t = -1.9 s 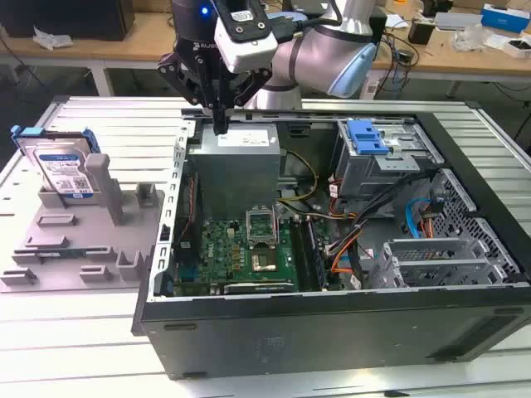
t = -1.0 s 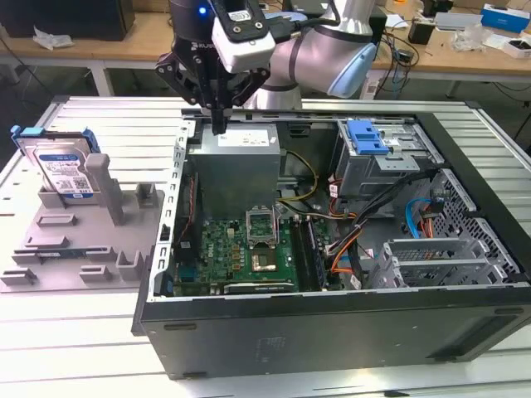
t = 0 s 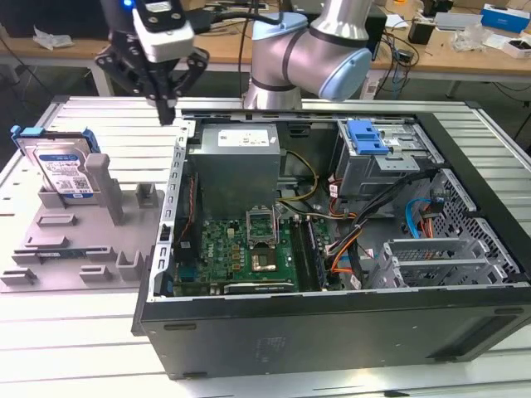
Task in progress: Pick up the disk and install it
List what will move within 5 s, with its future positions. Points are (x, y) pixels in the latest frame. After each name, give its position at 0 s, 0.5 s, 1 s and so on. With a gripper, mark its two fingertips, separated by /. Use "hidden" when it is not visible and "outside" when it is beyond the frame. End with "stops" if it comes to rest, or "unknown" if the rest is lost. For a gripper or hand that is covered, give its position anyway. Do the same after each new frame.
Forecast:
gripper: (165, 120)/(165, 120) (148, 118)/(148, 118) (136, 113)/(136, 113) (124, 108)/(124, 108) (111, 105)/(111, 105) (89, 104)/(89, 104) (74, 103)/(74, 103) stops

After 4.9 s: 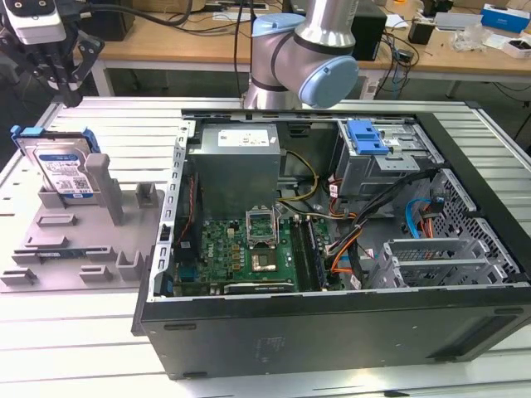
gripper: (70, 103)/(70, 103) (70, 103)/(70, 103) (70, 103)/(70, 103) (69, 103)/(69, 103) (69, 104)/(68, 104) (68, 105)/(68, 105) (72, 106)/(72, 106) (75, 108)/(75, 108) (79, 107)/(71, 110) (86, 105)/(63, 112) (88, 104)/(62, 114)

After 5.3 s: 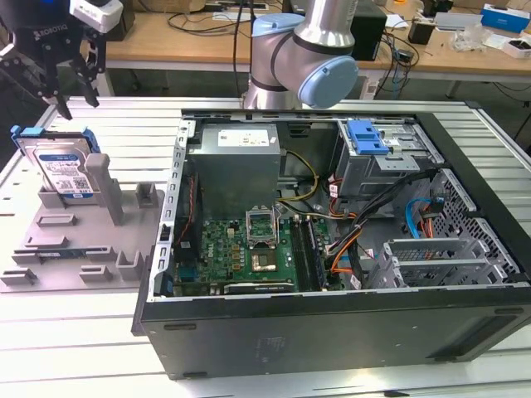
gripper: (88, 104)/(64, 116) (87, 105)/(66, 118) (86, 106)/(67, 119) (85, 106)/(68, 121) (84, 107)/(70, 122) (83, 109)/(72, 124) (83, 109)/(72, 124) (74, 110)/(63, 124) (63, 112)/(51, 126) (54, 115)/(42, 129) (46, 118)/(34, 132)

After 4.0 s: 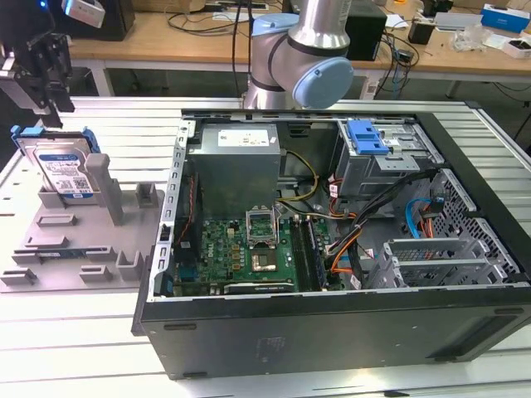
gripper: (63, 112)/(51, 126) (54, 115)/(42, 129) (46, 118)/(34, 132) (41, 121)/(30, 135) (38, 123)/(27, 137) (39, 126)/(29, 141) (37, 129)/(28, 144) (37, 133)/(28, 147) stops

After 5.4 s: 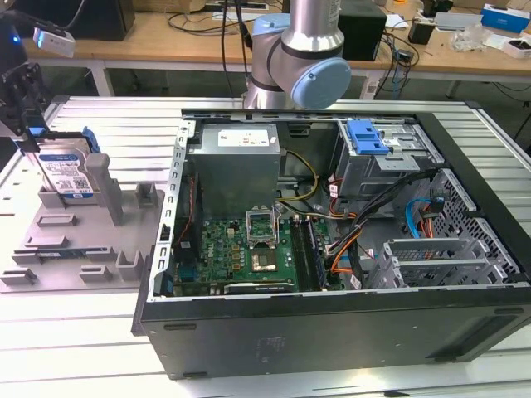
gripper: (40, 136)/(29, 151) (40, 137)/(30, 152) (42, 138)/(31, 153) (42, 140)/(32, 155) (43, 141)/(33, 156) (44, 142)/(34, 157) (44, 143)/(34, 158) stops

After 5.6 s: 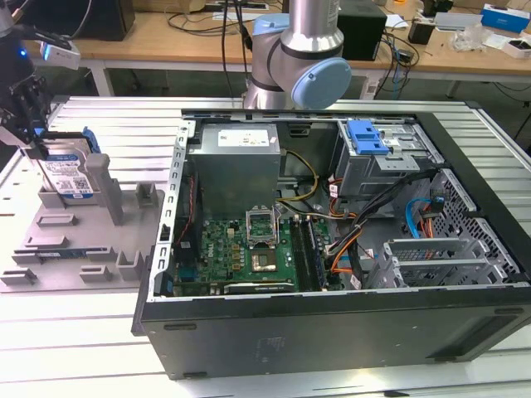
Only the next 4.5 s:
hard disk in blue caddy: (66, 168) (65, 167) (64, 166) (64, 164) (60, 156) (57, 149) (54, 141) (50, 133) (46, 124) (41, 111)
gripper: (44, 147)/(37, 158) (44, 147)/(37, 157) (43, 146)/(37, 156) (42, 143)/(35, 154) (39, 137)/(31, 147) (33, 126)/(25, 136) (29, 118)/(21, 128) (24, 108)/(16, 119) (18, 97)/(10, 107) (12, 85)/(3, 94)

